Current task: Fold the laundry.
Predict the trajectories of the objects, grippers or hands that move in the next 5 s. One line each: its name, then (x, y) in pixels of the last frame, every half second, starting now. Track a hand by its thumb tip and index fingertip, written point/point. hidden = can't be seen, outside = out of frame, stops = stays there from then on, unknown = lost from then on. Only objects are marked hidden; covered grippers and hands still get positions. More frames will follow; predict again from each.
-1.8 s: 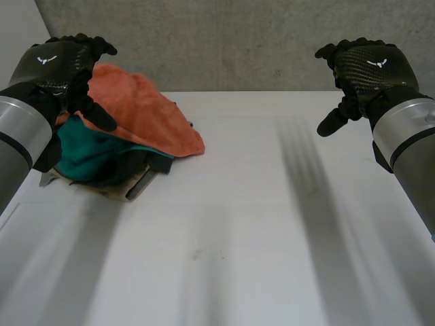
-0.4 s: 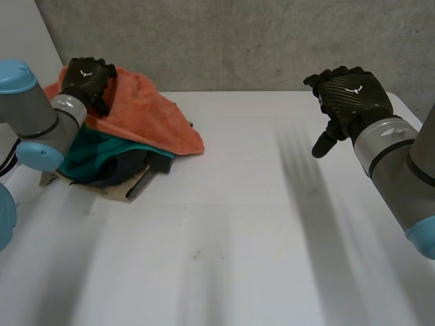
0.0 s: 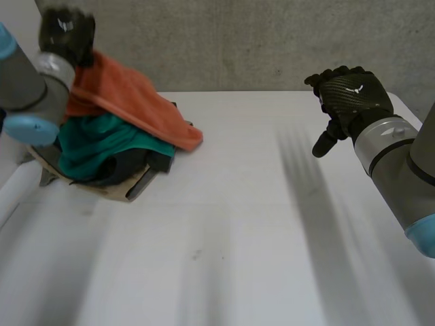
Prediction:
orange towel: (122, 102) (262, 153) (300, 212) (300, 212) (300, 212) (300, 212) (294, 206) (278, 192) (261, 178) (250, 173) (247, 179)
green towel: (107, 136) (107, 136) (107, 136) (88, 123) (80, 113) (85, 114) (84, 120) stops
dark garment: (102, 144) (102, 144) (102, 144) (91, 135) (88, 130) (90, 130) (88, 129) hidden hidden hidden hidden
tan garment: (109, 152) (109, 152) (109, 152) (104, 148) (100, 146) stops
left robot hand: (88, 64)/(92, 48) (300, 71)/(302, 54) (223, 126)/(245, 58) (155, 137)/(166, 94) (111, 135)/(118, 101) (153, 167)/(172, 124) (215, 221)/(243, 179) (193, 186)/(217, 145) (171, 150)/(191, 112) (152, 133)/(168, 98) (137, 145)/(149, 113)
right robot hand: (316, 154)/(306, 82) (369, 109)/(370, 27) (364, 133)/(345, 60) (336, 181)/(310, 117) (322, 201)/(293, 141) (336, 202)/(301, 139) (351, 216)/(313, 154) (355, 198)/(324, 137) (359, 180)/(336, 120) (360, 172)/(343, 119) (357, 177)/(342, 143)

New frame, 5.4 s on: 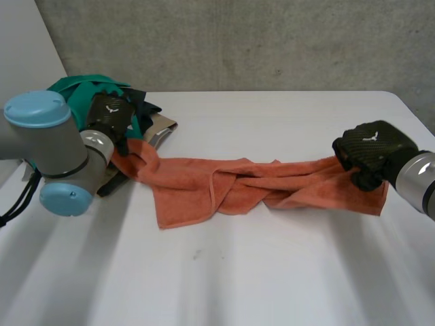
orange towel: (245, 185) (245, 188) (242, 182) (240, 175) (239, 170) (238, 164) (243, 162) (252, 154) (283, 120) (271, 89) (262, 72)
left robot hand: (125, 153)/(133, 126) (203, 182)/(216, 134) (215, 170)/(222, 144) (206, 173)/(216, 151) (197, 183)/(212, 156) (188, 194)/(209, 162) (183, 180)/(205, 148) (175, 170)/(197, 136) (147, 127)/(171, 92) (154, 108)/(176, 76) (159, 102)/(178, 71)
right robot hand: (355, 181)/(341, 163) (343, 192)/(331, 175) (346, 180)/(333, 163) (346, 183)/(329, 161) (345, 190)/(324, 163) (344, 198)/(318, 165) (352, 188)/(335, 139) (360, 167)/(345, 137) (428, 81)/(418, 64) (399, 84)/(388, 63) (375, 93)/(364, 69)

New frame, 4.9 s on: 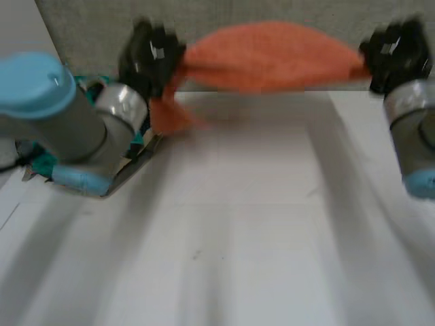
orange towel: (262, 65) (262, 101) (262, 138) (264, 143) (270, 103) (275, 62) (273, 76) (264, 166) (274, 215) (282, 191) (285, 196)
left robot hand: (160, 94)/(180, 62) (155, 137)/(169, 107) (149, 179)/(159, 151) (146, 205)/(152, 178) outside outside outside (152, 200)/(170, 172) (141, 215)/(162, 187) (167, 157)/(180, 133) (168, 165)/(187, 130)
right robot hand: (375, 87)/(364, 62) (375, 119)/(364, 95) (375, 152)/(363, 127) (374, 171)/(363, 146) outside outside outside (390, 176)/(376, 156) (429, 199)/(409, 178) (410, 175)/(397, 151) (427, 212)/(403, 169)

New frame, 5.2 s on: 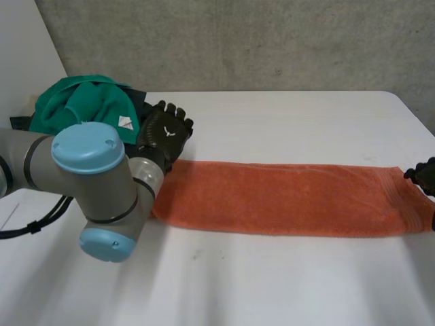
orange towel: (285, 198) (299, 201) (301, 203) (268, 206) (252, 200) (241, 204) (239, 209) (235, 210) (231, 211) (310, 165) (380, 130)
left robot hand: (169, 168)/(190, 129) (152, 171)/(174, 126) (139, 174)/(162, 124) (151, 174)/(176, 119) (156, 174)/(182, 114) (191, 182)/(211, 119) (225, 187)/(250, 120) (233, 188)/(273, 120) (242, 189)/(296, 119) (247, 179)/(304, 104) (252, 173)/(310, 95)
right robot hand: (434, 228)/(406, 176) (392, 180)/(367, 142) (342, 154)/(316, 123) (302, 215)/(266, 171) (280, 232)/(251, 200) (261, 210)/(236, 159) (278, 211)/(258, 149) (270, 232)/(254, 171) (262, 253)/(250, 194) (333, 179)/(332, 142) (395, 124)/(404, 106)

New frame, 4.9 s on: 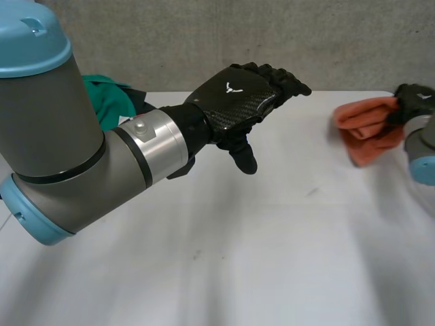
orange towel: (374, 128) (404, 137) (409, 143) stops
green towel: (84, 120) (84, 120) (84, 120) (85, 120) (121, 115) (193, 135) (243, 202) (243, 202) (241, 202) (235, 200) (235, 200)
left robot hand: (251, 171)/(309, 92) (253, 180)/(311, 103) (251, 181)/(309, 104) (139, 99)/(153, 39) (137, 101)/(148, 71) (204, 103)/(222, 60) (195, 171)/(222, 115) (138, 204)/(169, 171) (139, 192)/(163, 164) (126, 165)/(145, 139) (120, 185)/(145, 156)
right robot hand: (389, 120)/(397, 100) (419, 141)/(432, 129) outside (396, 162)/(369, 104) (368, 206)/(330, 149) (377, 196)/(347, 137) (367, 222)/(333, 165) (311, 264)/(271, 216) (311, 267)/(272, 221) (317, 258)/(281, 213) (317, 247)/(287, 209)

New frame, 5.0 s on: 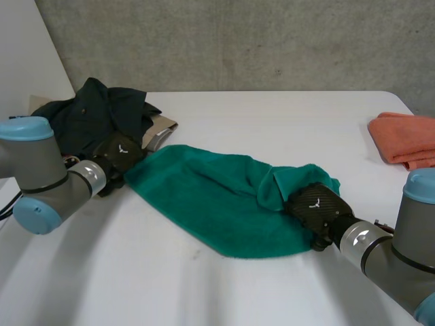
green towel: (235, 200) (255, 173) (251, 168) (250, 165) (258, 177) (267, 189) (271, 194) (267, 189) (252, 140) (246, 95) (248, 155)
left robot hand: (120, 185)/(145, 156) (135, 203)/(161, 164) (182, 210)/(198, 171) (219, 214)/(228, 175) (217, 209)/(231, 164) (216, 204)/(235, 154) (215, 188)/(232, 144) (201, 164)/(213, 132) (146, 143)/(159, 119) outside (152, 158)/(170, 126)
right robot hand: (317, 247)/(287, 209) (304, 143)/(287, 119) (273, 118)/(258, 95) (256, 107)/(242, 81) (299, 147)/(281, 109) (343, 188)/(320, 136) (354, 194)/(337, 155) (360, 170)/(352, 157) (420, 132)/(402, 117) outside (348, 144)/(337, 132)

